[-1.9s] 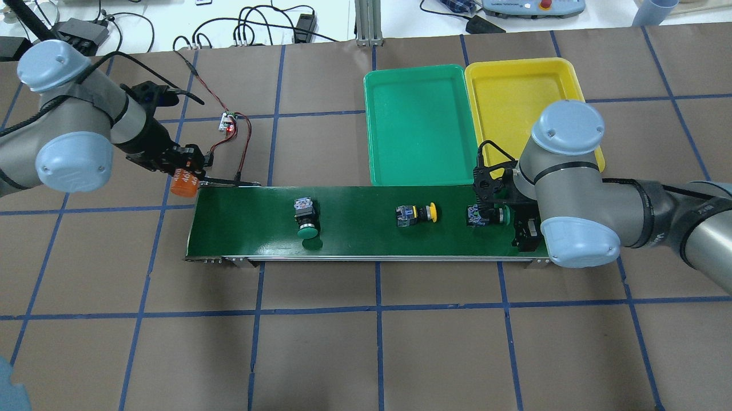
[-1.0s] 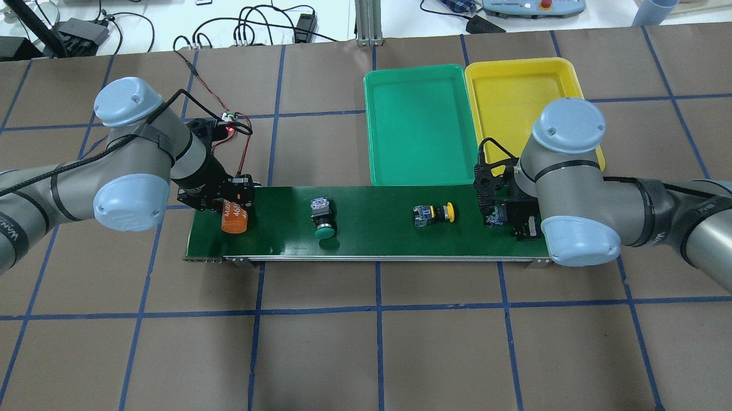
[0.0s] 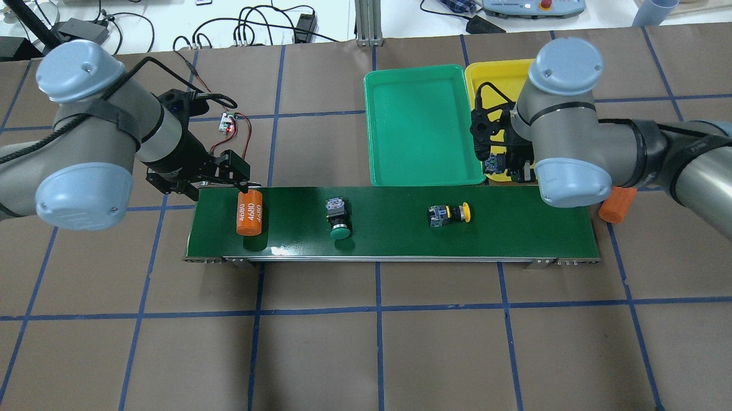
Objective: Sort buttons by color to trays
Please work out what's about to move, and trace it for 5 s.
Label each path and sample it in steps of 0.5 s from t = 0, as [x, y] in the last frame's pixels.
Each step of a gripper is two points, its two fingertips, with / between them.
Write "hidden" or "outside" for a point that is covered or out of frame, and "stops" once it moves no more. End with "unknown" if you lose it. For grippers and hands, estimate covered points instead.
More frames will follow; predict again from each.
orange cylinder marked 4680: [249, 212] [257, 212] [267, 212] [274, 212] [283, 212] [291, 212] [301, 212] [310, 212] [318, 212] [327, 212] [336, 212]
green push button: [503, 164] [469, 136] [450, 136] [452, 145] stops
yellow push button: [450, 213] [457, 213] [467, 213] [476, 213] [484, 213] [494, 213] [503, 213] [512, 213] [520, 213] [526, 202] [531, 159]
green push button: [337, 218] [345, 218] [355, 218] [364, 218] [372, 218] [381, 218] [390, 218] [399, 218] [408, 218] [417, 218] [426, 218]
robot's left gripper: [199, 196]/[244, 188] [164, 192]/[217, 186] [153, 203]/[209, 197] [155, 203]/[210, 197] [157, 197]/[212, 190] [162, 185]/[219, 177] [166, 182]/[223, 174] [167, 184]/[224, 175] [166, 180]/[223, 172] [165, 169]/[222, 161] [165, 168]/[222, 159]
robot's right gripper: [509, 171]/[507, 157] [468, 134]/[466, 120] [452, 135]/[450, 121] [462, 144]/[457, 111] [502, 155]/[495, 121] [539, 204]/[526, 169] [540, 233]/[528, 198] [534, 235]/[523, 200] [531, 234]/[521, 201] [529, 219]/[526, 206] [533, 163]/[530, 150]

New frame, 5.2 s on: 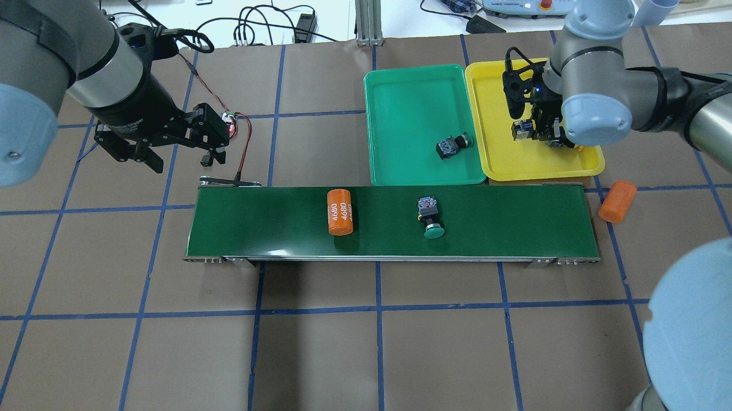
orange cylinder marked 4680: [340, 212] [349, 212] [356, 212] [367, 212] [376, 212] [385, 212] [394, 212] [403, 212] [413, 212] [423, 212] [431, 212]
yellow push button: [533, 129] [550, 149] [551, 151] hidden hidden hidden [551, 151] [551, 151] [551, 151] hidden hidden
green push button: [430, 218] [439, 218] [446, 218] [459, 217] [467, 217] [477, 217] [486, 217] [495, 217] [505, 217] [515, 217] [525, 217]
robot's right gripper: [536, 139]/[533, 127] [551, 143]/[546, 124] [556, 161]/[548, 128] [559, 211]/[551, 174] [552, 246]/[549, 208] [534, 227]/[556, 198] [511, 212]/[553, 203] [508, 206]/[552, 208] [506, 210]/[550, 212] [503, 216]/[547, 218] [509, 214]/[549, 212]

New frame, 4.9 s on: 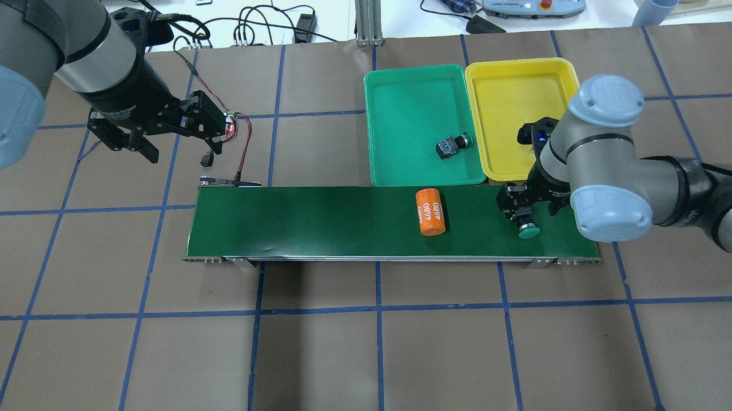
orange cylinder marked 4680: [430, 212] [439, 212] [449, 212] [457, 212] [465, 212] [473, 212] [482, 212] [491, 212] [499, 212] [508, 212] [517, 212]
green push button: [524, 217] [533, 215] [525, 171] [461, 130] [407, 142] [397, 157] stops
robot's right gripper: [507, 214]/[549, 212] [519, 212]/[538, 211] [515, 167]/[534, 166] [450, 130]/[467, 126] [409, 124]/[432, 118] [430, 113]/[471, 104] [490, 118]/[545, 106] [497, 128]/[556, 117] [488, 125]/[548, 118] stops

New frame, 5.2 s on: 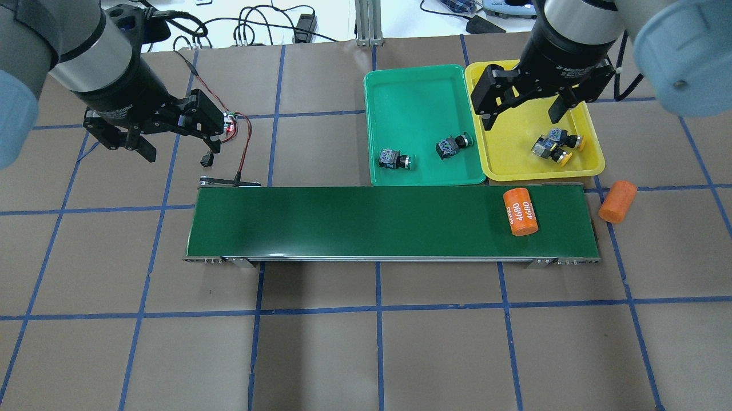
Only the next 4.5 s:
orange cylinder marked 4680: [520, 212] [528, 212] [534, 212] [547, 211] [555, 211] [565, 211] [575, 211] [584, 211] [593, 213] [602, 216]
plain orange cylinder: [618, 201] [618, 201] [618, 201] [618, 201] [618, 201] [618, 201] [618, 201] [618, 201] [626, 203] [640, 207]
robot's right gripper: [488, 125]/[548, 120] [488, 125]/[548, 119] [488, 125]/[549, 119] [489, 125]/[550, 119] [490, 125]/[551, 119] [490, 126]/[551, 120] [500, 128]/[562, 120] stops

